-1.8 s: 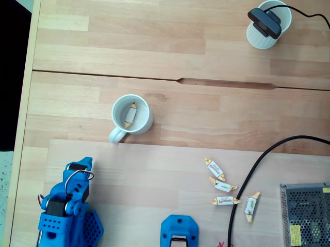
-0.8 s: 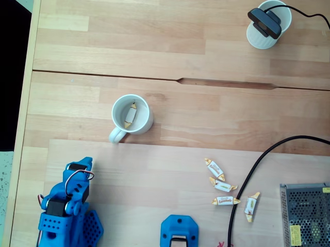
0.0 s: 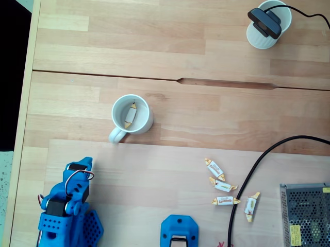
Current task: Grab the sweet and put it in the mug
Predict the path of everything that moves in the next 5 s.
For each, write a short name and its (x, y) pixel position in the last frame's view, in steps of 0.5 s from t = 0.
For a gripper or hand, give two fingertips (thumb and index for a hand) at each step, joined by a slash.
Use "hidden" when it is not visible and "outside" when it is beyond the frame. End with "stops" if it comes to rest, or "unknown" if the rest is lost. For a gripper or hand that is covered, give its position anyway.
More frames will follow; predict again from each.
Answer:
wrapped sweet: (215, 169) (216, 169) (216, 169) hidden (134, 175) stops
wrapped sweet: (223, 186) (236, 190) (250, 195) (261, 198) (267, 201) (267, 201) (267, 201) hidden (267, 201) stops
wrapped sweet: (226, 201) hidden hidden hidden (259, 209) (259, 209) (259, 209) hidden (259, 209) stops
wrapped sweet: (251, 207) hidden hidden hidden (278, 218) (278, 218) hidden (278, 218) stops
wrapped sweet: (130, 115) (130, 115) (130, 115) (130, 115) (130, 115) (169, 118) (203, 121) (213, 121) stops
white mug: (131, 116) (131, 116) (131, 116) (131, 116) (131, 116) (173, 119) (209, 122) (216, 122) (221, 123) stops
white ribbed cup: (269, 25) (269, 25) (269, 25) (269, 25) (269, 25) (269, 25) (269, 25) (269, 25) (269, 25) (240, 20) (204, 15)
black webcam: (265, 23) (265, 23) (265, 23) (265, 23) (265, 23) (265, 23) (265, 23) (265, 23) (265, 23) (235, 18) (197, 12)
thin black cable: (301, 13) (301, 13) (301, 13) (301, 13) (301, 13) (301, 13) (301, 13) (301, 13) (301, 13) (291, 17) (278, 23)
hand on the left: outside outside (265, 197)/(255, 187) (204, 181)/(197, 174) (153, 156)/(139, 146) (192, 135)/(178, 130) (304, 70)/(298, 56) (265, 107)/(230, 84) (290, 201)/(268, 203) outside outside
hand on the right: outside outside outside outside outside outside outside outside (287, 69)/(303, 11) (252, 57)/(266, 7) (209, 41)/(220, 3)

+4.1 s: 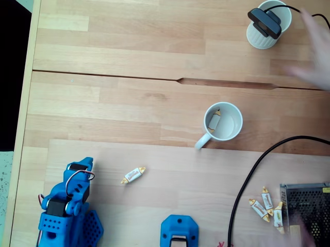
white ribbed cup: (269, 25) (233, 19) (197, 14) (179, 10) (185, 10) stops
black webcam: (265, 23) (227, 17) (190, 11) (170, 6) (175, 4) stops
thin black cable: (301, 13) (288, 19) (276, 24) (268, 29) (269, 31) (269, 30) (267, 30) (266, 30) (262, 20) (260, 17) (255, 19)
hand on the left: (301, 221)/(284, 230) outside outside outside outside (292, 161)/(281, 140) (299, 93)/(290, 76) (307, 26)/(299, 13) (302, 10)/(293, 0) (313, 11)/(302, 1) outside
hand on the right: (287, 69)/(303, 11) (243, 54)/(257, 7) (200, 38)/(211, 2) (178, 33)/(185, 3) (208, 55)/(208, 28) (244, 81)/(238, 60) outside outside outside outside outside

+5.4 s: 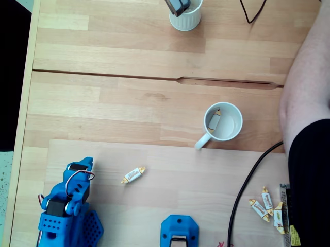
white ribbed cup: (186, 8) (186, 8) (186, 8) (186, 8) (186, 8) (187, 7) (187, 5) (188, 3) (187, 2) stops
thin black cable: (252, 19) (252, 19) (252, 19) (252, 19) (251, 17) (251, 12) (251, 7) (251, 4) hidden hidden hidden

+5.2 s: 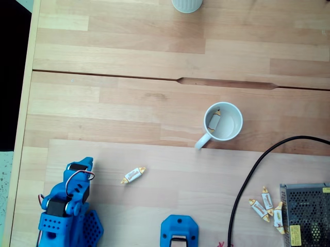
gripper: (92, 162)/(92, 160) (92, 162)/(92, 160) (92, 162)/(92, 160) (92, 160)/(92, 159) (86, 148)/(86, 146) (81, 143)/(81, 141) (81, 143)/(81, 141) (75, 131)/(75, 129) (84, 133)/(84, 131) (112, 164)/(114, 163) (126, 186)/(128, 186)

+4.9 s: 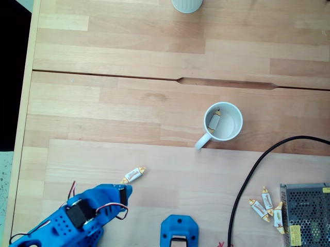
gripper: (126, 186)/(128, 186) (126, 188)/(128, 188) (129, 186)/(131, 186) (134, 181)/(136, 182) (136, 180)/(138, 182) (142, 176)/(144, 178) (135, 167)/(137, 168) (127, 172)/(129, 174) (127, 173)/(129, 175) (127, 174)/(137, 180) (127, 174)/(137, 180)

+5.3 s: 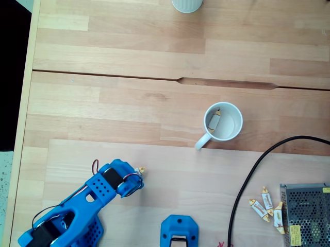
wrapped sweet: (134, 175) (134, 175) (133, 174) (133, 173) (133, 173) (133, 173) (142, 161) (145, 154) (156, 160) (169, 178) (170, 177)
gripper: (130, 172)/(139, 178) (132, 170)/(141, 177) (131, 171)/(134, 173) (131, 171)/(134, 173) (131, 171)/(134, 173) (132, 170)/(135, 172) (145, 152)/(148, 155) (146, 150)/(150, 153) (154, 148)/(157, 148) (170, 173)/(173, 173) (179, 169)/(182, 170)

